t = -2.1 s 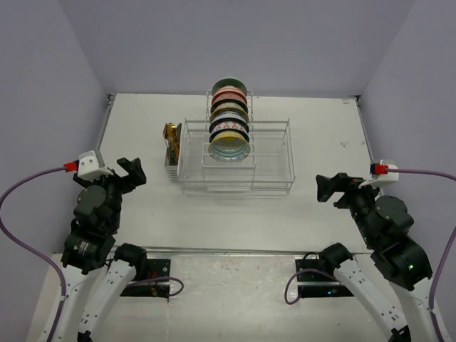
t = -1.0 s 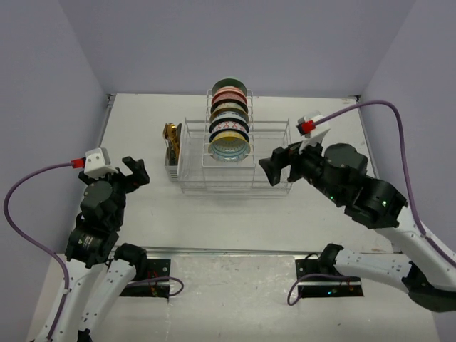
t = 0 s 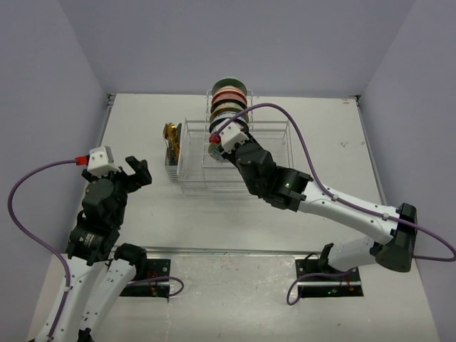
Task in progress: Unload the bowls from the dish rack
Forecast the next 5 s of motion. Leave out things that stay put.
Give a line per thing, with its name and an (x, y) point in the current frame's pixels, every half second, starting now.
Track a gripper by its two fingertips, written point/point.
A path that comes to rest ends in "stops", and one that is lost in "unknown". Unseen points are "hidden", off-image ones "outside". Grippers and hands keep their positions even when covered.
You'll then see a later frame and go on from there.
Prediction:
yellow bowl with teal pattern: (229, 146) (228, 145) (228, 145) (230, 143) (232, 140) (234, 146) (245, 156) (257, 185) (262, 211) (261, 217) (253, 219)
robot's right gripper: (237, 142)/(245, 136) (243, 137)/(244, 136) (245, 138)/(246, 137) (247, 137)/(247, 136) (252, 135)/(253, 135) (252, 140)/(252, 140) (264, 149)/(265, 149) (275, 178)/(276, 178) (276, 209)/(277, 208) (277, 218)/(277, 218) (266, 220)/(269, 220)

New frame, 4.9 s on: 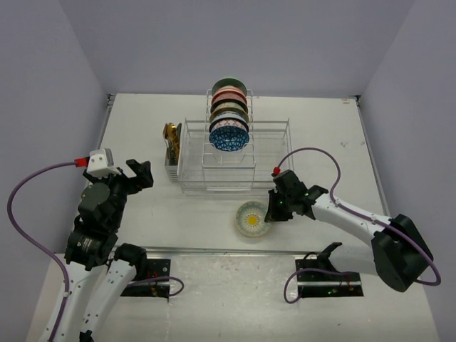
blue triangle-patterned bowl: (229, 135) (229, 135) (229, 135) (229, 135) (229, 135) (229, 135) (228, 134) (230, 133) (229, 135) (231, 138) (240, 160)
robot's right gripper: (266, 220)/(267, 220) (269, 218)/(278, 219) (273, 173)/(291, 169) (247, 138)/(266, 129) (241, 133)/(254, 126) (241, 128)/(245, 126) (244, 128)/(245, 128) (247, 128)/(248, 127) (246, 128)/(247, 128) (249, 131)/(250, 131) (256, 150)/(257, 150)

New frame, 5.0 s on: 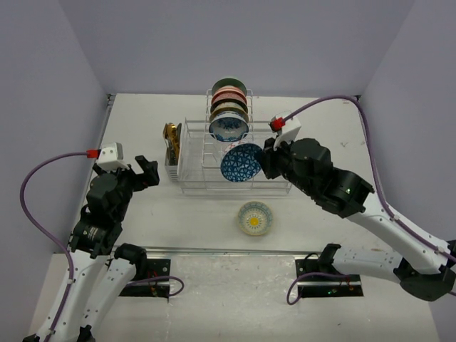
blue triangle-patterned bowl: (241, 162) (254, 197) (256, 212) (255, 215) (255, 218) stops
robot's right gripper: (257, 153)/(258, 153) (271, 202)/(271, 202) (270, 209)/(270, 209) (268, 213)/(269, 213) (267, 217)/(270, 216) (267, 216)/(274, 214) (273, 214)/(274, 213) (273, 214)/(274, 214) (270, 195)/(279, 193) (260, 141)/(274, 135) (238, 126)/(248, 120)

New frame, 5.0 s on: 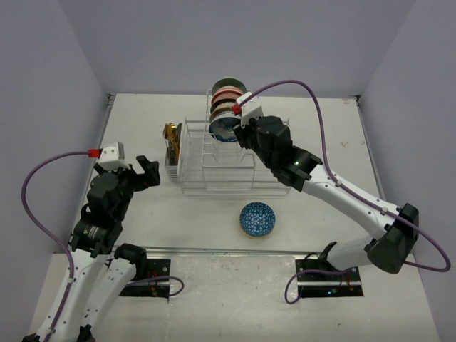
white bowl with blue flowers: (229, 127) (228, 126) (227, 126) (227, 126) (229, 124) (231, 123) (232, 129) (241, 129) (251, 136) (260, 159) (267, 182)
robot's right gripper: (237, 125)/(248, 119) (238, 119)/(242, 117) (241, 118)/(242, 117) (244, 124)/(244, 123) (246, 122)/(247, 121) (249, 120)/(250, 119) (250, 123)/(251, 123) (260, 119)/(261, 119) (271, 128)/(272, 128) (279, 154)/(280, 154) (284, 177)/(284, 177)

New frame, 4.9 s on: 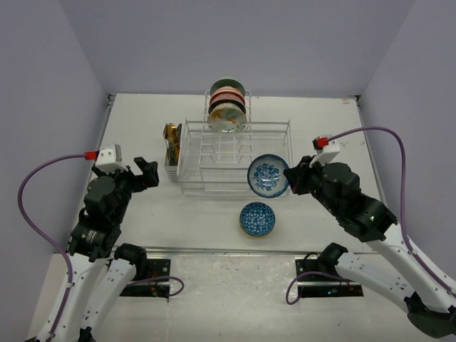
white bowl with blue flowers: (269, 176) (261, 206) (257, 214) stops
robot's left gripper: (128, 166)/(155, 162) (128, 166)/(155, 162) (128, 166)/(155, 162) (128, 166)/(155, 162) (128, 166)/(155, 162) (129, 166)/(156, 162) (152, 128)/(181, 129) (202, 115)/(229, 128) (212, 104)/(229, 115) (217, 104)/(226, 110) (215, 105)/(216, 106)
robot's right gripper: (285, 170)/(286, 170) (277, 200)/(277, 200) (272, 209)/(272, 209) (272, 214)/(272, 214) (268, 210)/(275, 210) (275, 210)/(276, 210) (282, 196)/(289, 197) (287, 190)/(298, 190) (288, 191)/(301, 191) stops

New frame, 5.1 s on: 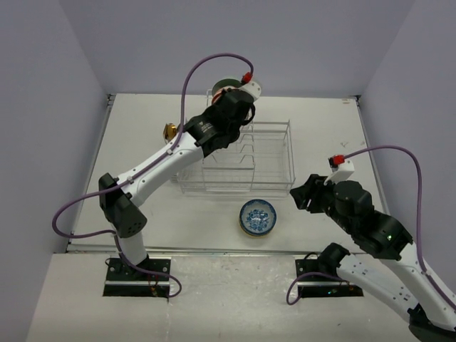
cream bowl with orange flowers: hidden (229, 109) (226, 107) (223, 129) (215, 181) (211, 222) stops
robot's left gripper: (215, 105)/(216, 106) (213, 107)/(214, 107) (209, 99)/(210, 99) (211, 104)/(212, 104) (204, 170)/(204, 170) (195, 217)/(195, 217) (196, 219)/(196, 219) (195, 218)/(204, 218) (185, 181)/(209, 184) (194, 111)/(224, 124) (208, 92)/(230, 113)
robot's right gripper: (292, 190)/(304, 190) (291, 190)/(303, 190) (290, 190)/(303, 190) (290, 190)/(302, 189) (286, 186)/(299, 185) stops

